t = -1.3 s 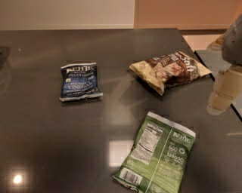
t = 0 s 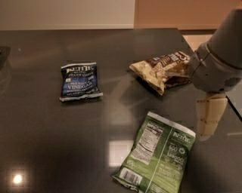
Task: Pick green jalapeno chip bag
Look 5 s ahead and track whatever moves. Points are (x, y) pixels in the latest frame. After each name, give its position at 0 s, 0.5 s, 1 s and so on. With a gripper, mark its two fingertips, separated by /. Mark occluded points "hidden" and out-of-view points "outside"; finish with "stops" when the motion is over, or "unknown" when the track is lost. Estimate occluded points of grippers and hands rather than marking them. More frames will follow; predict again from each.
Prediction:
green jalapeno chip bag: (158, 157) (158, 157) (158, 157) (158, 157) (158, 158) (157, 158) (157, 159) (158, 155) (157, 142) (155, 118) (151, 93)
robot gripper: (165, 73)/(202, 139) (151, 93)/(202, 155) (142, 109)/(202, 166) (139, 116)/(199, 169) (140, 124)/(194, 170) (142, 134)/(188, 169) (146, 142)/(181, 166) (153, 141)/(172, 152) (154, 128)/(169, 135) (155, 103)/(171, 111) (153, 79)/(168, 89)

